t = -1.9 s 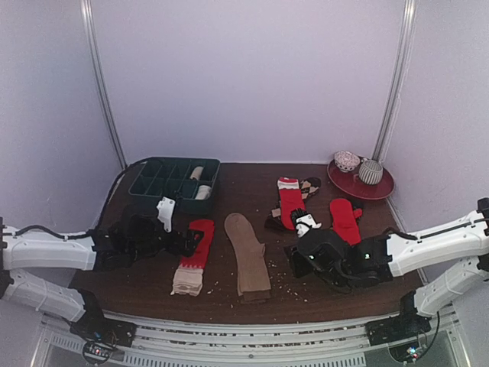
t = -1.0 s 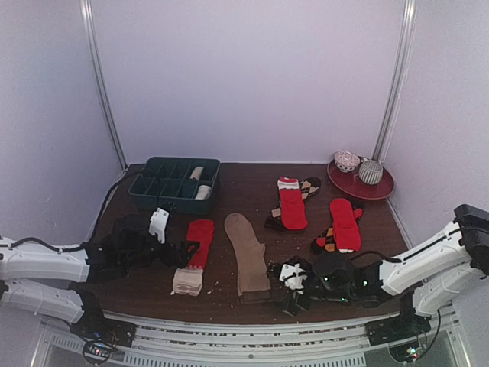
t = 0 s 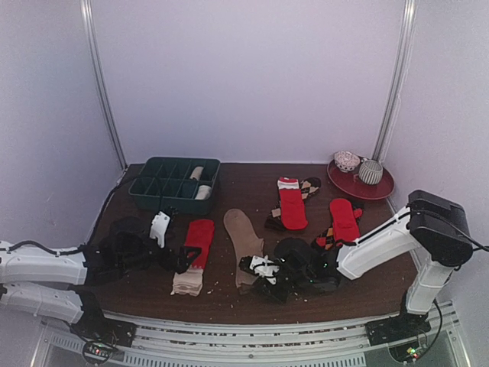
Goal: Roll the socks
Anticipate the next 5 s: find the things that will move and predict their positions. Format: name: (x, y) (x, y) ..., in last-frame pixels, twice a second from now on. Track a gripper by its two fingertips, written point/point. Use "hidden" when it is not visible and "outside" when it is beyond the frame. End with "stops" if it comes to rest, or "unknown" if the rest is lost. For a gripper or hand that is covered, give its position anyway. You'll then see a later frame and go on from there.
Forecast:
tan sock pair: (246, 251) (247, 257) (248, 260) (248, 260) (247, 260) (245, 260) (243, 261) (242, 261) (239, 263) stops
left gripper: (192, 261)/(183, 272) (228, 296)/(224, 301) (249, 301)/(243, 307) (255, 301)/(252, 307) (252, 299)/(251, 303) (251, 299)/(249, 302) (250, 299)/(248, 302) (249, 300)/(247, 303) (243, 299)/(239, 305) stops
right gripper: (251, 285)/(258, 291) (247, 290)/(257, 295) (246, 294)/(256, 298) (248, 295)/(257, 299) (251, 295)/(257, 298) (252, 297)/(258, 300) (252, 298)/(258, 302) (251, 300)/(259, 304) (247, 303)/(252, 305) stops

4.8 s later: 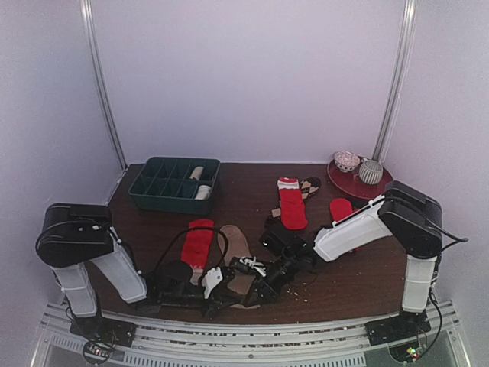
left gripper: (242, 299)/(239, 303) (242, 297)/(240, 300) (241, 295)/(240, 298) (241, 295)/(240, 298) (241, 296)/(239, 299) (229, 298)/(226, 303) (230, 304)/(228, 310) (243, 307)/(242, 312) (247, 300)/(245, 307) (249, 299)/(248, 303) (244, 296)/(242, 299)
right gripper: (244, 304)/(248, 307) (256, 303)/(261, 307) (260, 305)/(265, 309) (250, 307)/(256, 313) (244, 305)/(254, 311) (244, 299)/(252, 303) (247, 298)/(252, 301) (252, 301)/(255, 304) (252, 302)/(256, 304) (258, 300)/(261, 303) (258, 305)/(271, 312)

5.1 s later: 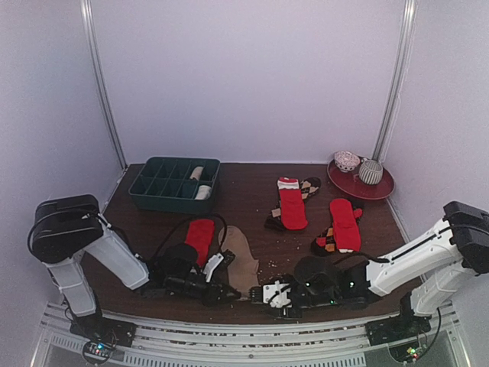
tan sock pair: (239, 264) (239, 264) (238, 265) (240, 266) (244, 268) (250, 270) (252, 271) (252, 272) (244, 276) (241, 278) (239, 278)
left gripper: (241, 294)/(240, 297) (241, 295)/(239, 298) (240, 295)/(238, 298) (230, 288)/(226, 293) (227, 290)/(222, 294) (235, 304)/(233, 308) (244, 308)/(244, 315) (252, 304)/(250, 308) (245, 305)/(244, 308) (241, 306)/(240, 309) (239, 306)/(238, 309)
right gripper: (257, 307)/(274, 317) (251, 306)/(267, 315) (246, 305)/(260, 314) (247, 303)/(255, 308) (250, 301)/(255, 304) (257, 302)/(261, 304) (258, 303)/(262, 305) (260, 304)/(264, 306) (259, 294)/(264, 299) (254, 303)/(267, 313) (249, 315)/(268, 328)

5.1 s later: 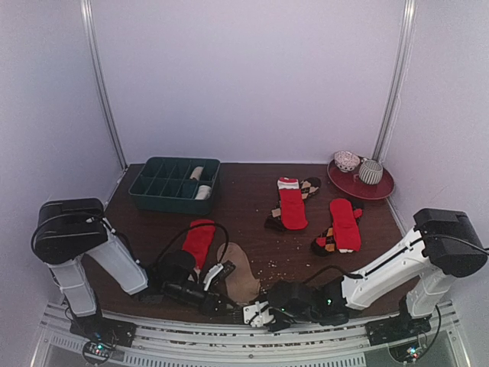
tan sock pair: (239, 278) (232, 276) (234, 284) (235, 284) (235, 283) (230, 282) (228, 281) (228, 280) (233, 282) (237, 287) (235, 289)
left gripper: (239, 307)/(238, 310) (235, 298)/(232, 302) (226, 309)/(223, 314) (234, 312)/(236, 318) (238, 305)/(237, 311) (240, 301)/(237, 306) (238, 302)/(236, 306) (233, 302)/(230, 308) (232, 312)/(232, 317) (236, 317)/(236, 321) (240, 313)/(235, 319)
right gripper: (249, 315)/(267, 329) (247, 304)/(254, 308) (244, 311)/(248, 313) (246, 309)/(249, 312) (248, 308)/(252, 310) (251, 306)/(259, 310) (247, 306)/(260, 312) (245, 302)/(255, 307) (246, 303)/(251, 307) (246, 309)/(250, 311) (245, 310)/(249, 313)

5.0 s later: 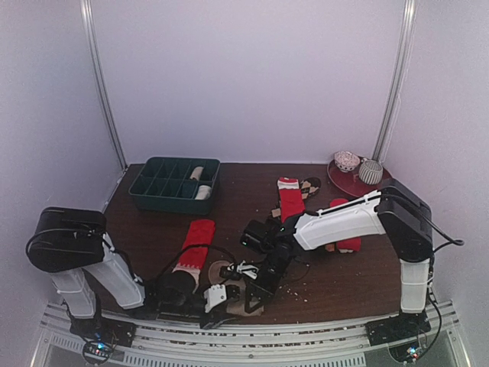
tan sock pair: (235, 289) (236, 290) (232, 291) (232, 291) (231, 292) (228, 294) (227, 296) (239, 289) stops
left gripper: (240, 313)/(235, 319) (242, 307)/(239, 314) (244, 309)/(242, 312) (244, 309)/(242, 312) (243, 309)/(241, 312) (237, 311)/(233, 315) (224, 294)/(205, 310) (239, 281)/(223, 297) (242, 275)/(229, 291) (239, 272)/(223, 286) (236, 288)/(226, 296)
right gripper: (245, 310)/(249, 313) (248, 310)/(252, 312) (263, 302)/(268, 305) (256, 311)/(264, 314) (251, 311)/(262, 316) (246, 312)/(253, 315) (246, 313)/(253, 316) (247, 311)/(256, 315) (240, 307)/(247, 310) (243, 308)/(248, 311) (244, 309)/(248, 312)

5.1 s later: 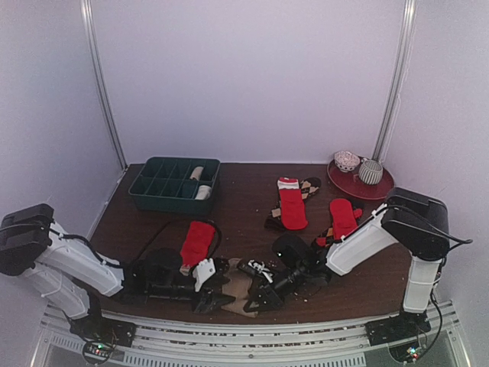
tan sock pair: (239, 287) (238, 287) (238, 287) (237, 288) (237, 288) (236, 289) (233, 290) (227, 290) (224, 290) stops
left gripper: (236, 298)/(229, 304) (235, 310)/(235, 315) (238, 306)/(235, 310) (241, 306)/(238, 310) (243, 307)/(240, 311) (244, 307)/(242, 310) (242, 305)/(240, 309) (239, 306)/(236, 309) (236, 306)/(234, 309) (233, 305)/(230, 309) (228, 303)/(223, 310)
right gripper: (244, 309)/(248, 312) (244, 308)/(248, 311) (244, 308)/(248, 311) (246, 308)/(250, 311) (246, 308)/(250, 311) (247, 308)/(251, 311) (256, 303)/(260, 307) (251, 308)/(264, 318) (243, 312)/(260, 324) (235, 312)/(252, 321) (233, 312)/(248, 318)

